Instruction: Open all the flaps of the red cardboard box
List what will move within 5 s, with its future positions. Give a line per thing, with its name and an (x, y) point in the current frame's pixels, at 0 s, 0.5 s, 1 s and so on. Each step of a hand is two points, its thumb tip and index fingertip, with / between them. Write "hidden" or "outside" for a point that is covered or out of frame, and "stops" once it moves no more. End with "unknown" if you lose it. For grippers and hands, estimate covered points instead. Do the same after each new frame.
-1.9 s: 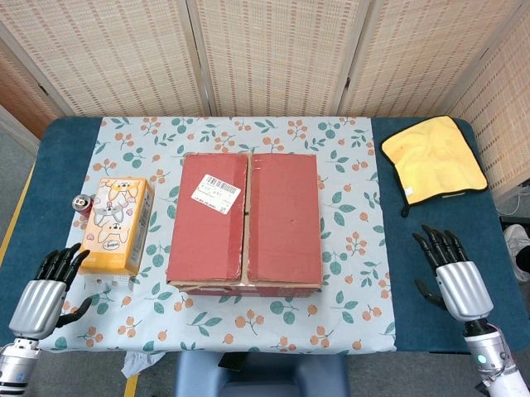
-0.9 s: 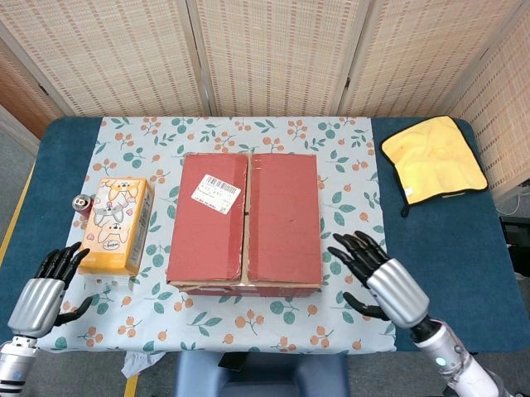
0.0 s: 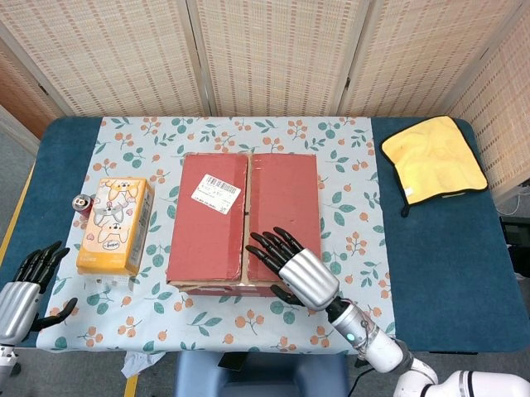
red cardboard box: (245, 224) (245, 224) (245, 221) (278, 221) (262, 224) stops
left robot hand: (76, 299)/(69, 249) (70, 303)/(63, 251) (70, 303)/(63, 251) (72, 304)/(65, 254) (75, 303)/(68, 252) (97, 310)/(96, 260) (156, 297)/(161, 246) (196, 290)/(206, 242) (212, 282)/(222, 237) (217, 279)/(226, 236) (218, 283)/(229, 239)
right robot hand: (272, 287)/(246, 246) (259, 280)/(234, 240) (276, 272)/(253, 221) (371, 271)/(379, 227) (374, 281)/(379, 235) (376, 273)/(379, 227) (411, 291)/(423, 245) (428, 297)/(444, 250) (437, 296)/(456, 248) (442, 295)/(462, 247) (440, 297)/(458, 250)

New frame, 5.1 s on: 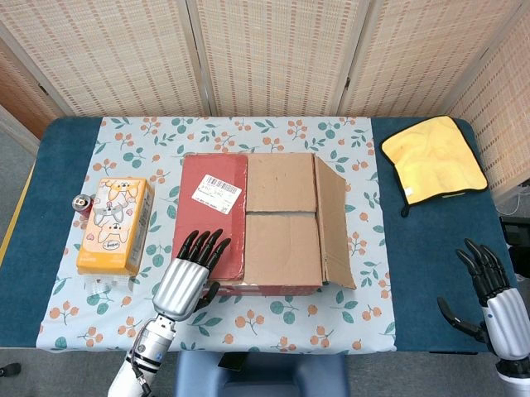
red cardboard box: (259, 224) (259, 224) (260, 222) (261, 220) (247, 217) (257, 224) (249, 224) stops
left robot hand: (218, 284)/(229, 240) (222, 280)/(234, 232) (210, 272)/(221, 216) (194, 250)/(199, 208) (152, 244)/(148, 199) (95, 248)/(81, 202) (80, 283)/(69, 235) (67, 291)/(53, 243) (58, 292)/(40, 244) stops
right robot hand: (439, 298)/(457, 251) (441, 299)/(459, 251) (438, 297)/(455, 249) (436, 297)/(452, 250) (434, 298)/(450, 251) (403, 287)/(407, 238) (345, 246)/(331, 200) (295, 227)/(272, 184) (287, 220)/(265, 180) (286, 205)/(267, 163) (282, 174)/(267, 124)

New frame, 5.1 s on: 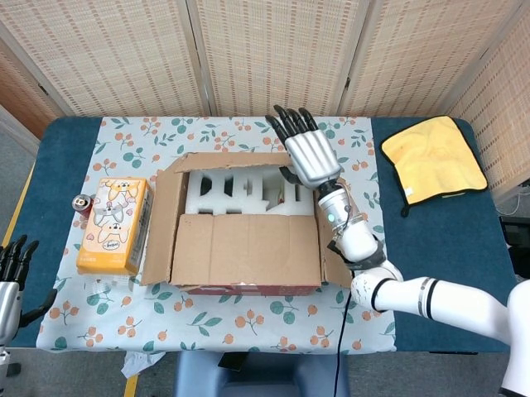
red cardboard box: (248, 224) (248, 203) (248, 223) (248, 223) (248, 223) (248, 223) (248, 223) (248, 223) (248, 230) (248, 255) (248, 243)
left robot hand: (55, 289)/(37, 241) (46, 282)/(25, 233) (46, 284)/(27, 235) (52, 285)/(35, 235) (53, 283)/(36, 235) (53, 282)/(36, 234) (55, 283)/(38, 235) (62, 284)/(49, 237) (67, 287)/(56, 240) (75, 293)/(66, 246) (75, 295)/(69, 246)
right robot hand: (281, 168)/(267, 117) (294, 117)/(285, 67) (287, 134)/(277, 85) (275, 204)/(262, 155) (269, 221)/(260, 175) (269, 224)/(259, 178) (272, 228)/(260, 182) (273, 236)/(254, 181) (286, 284)/(261, 220) (326, 337)/(296, 273) (359, 313)/(336, 254)

